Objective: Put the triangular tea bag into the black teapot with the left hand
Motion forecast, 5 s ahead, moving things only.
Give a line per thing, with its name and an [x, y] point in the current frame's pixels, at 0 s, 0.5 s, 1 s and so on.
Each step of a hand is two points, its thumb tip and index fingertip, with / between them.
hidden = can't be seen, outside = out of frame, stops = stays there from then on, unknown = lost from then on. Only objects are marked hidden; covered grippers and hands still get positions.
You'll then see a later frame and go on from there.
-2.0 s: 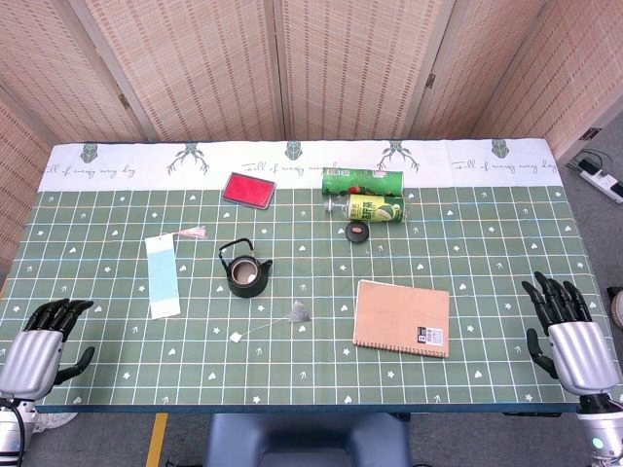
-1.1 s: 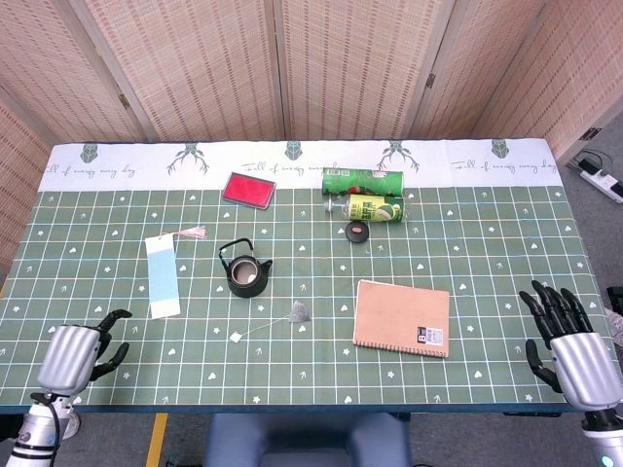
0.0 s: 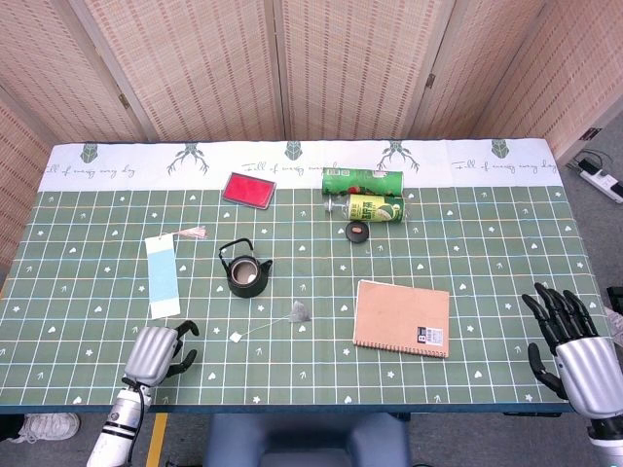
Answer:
triangular tea bag: [299, 312] [299, 312] [299, 312] [299, 312] [299, 312] [299, 312] [299, 312] [299, 312] [298, 312] [294, 310] [280, 294]
left hand: [194, 351]/[197, 333] [213, 349]/[216, 332] [225, 348]/[229, 332] [231, 343]/[233, 330] [233, 341]/[235, 331] [234, 341]/[236, 332] [235, 342]/[236, 333] [235, 341]/[236, 333] [236, 325]/[237, 318] [240, 293]/[243, 285] [248, 269]/[251, 260]
right hand: [532, 344]/[524, 296] [548, 347]/[543, 297] [559, 349]/[557, 298] [565, 348]/[564, 296] [567, 347]/[567, 295] [568, 346]/[568, 295] [567, 345]/[567, 294] [569, 344]/[569, 292] [574, 342]/[576, 289] [584, 337]/[589, 283] [595, 333]/[604, 286]

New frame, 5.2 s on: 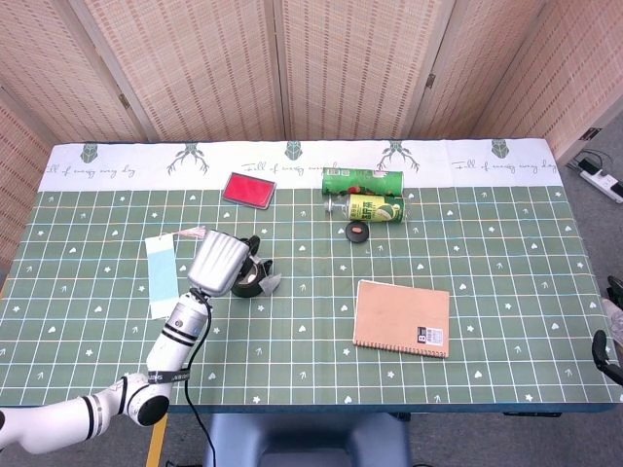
triangular tea bag: [271, 283] [269, 273] [268, 260] [255, 257] [244, 250] [244, 270] [242, 268] [242, 268] [244, 270] stops
left hand: [251, 262]/[254, 252] [256, 244]/[259, 236] [250, 230]/[253, 222] [238, 225]/[241, 216] [220, 225]/[223, 217] [214, 240]/[218, 233] [214, 255]/[216, 247] [209, 290]/[211, 282] [201, 316]/[202, 308] [198, 325]/[201, 316] [197, 322]/[196, 280]
right hand: [600, 332]/[610, 290] [605, 330]/[610, 289] [593, 322]/[602, 269] [589, 320]/[597, 269] [584, 322]/[591, 270] [583, 325]/[590, 272] [582, 325]/[588, 272] [583, 327]/[589, 275] stops

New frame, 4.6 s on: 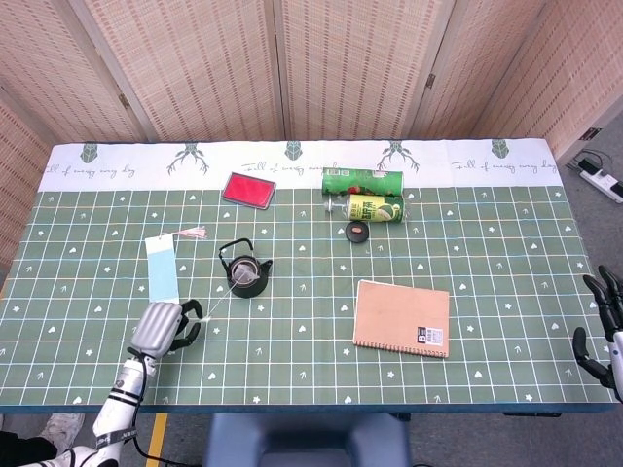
left hand: [198, 325]/[201, 315] [197, 322]/[195, 271] [219, 319]/[228, 272] [239, 312]/[249, 274] [234, 305]/[245, 270] [229, 301]/[242, 269] [231, 302]/[244, 271] [230, 304]/[243, 274] [233, 304]/[245, 274] [231, 303]/[244, 269] [159, 307]/[168, 269]

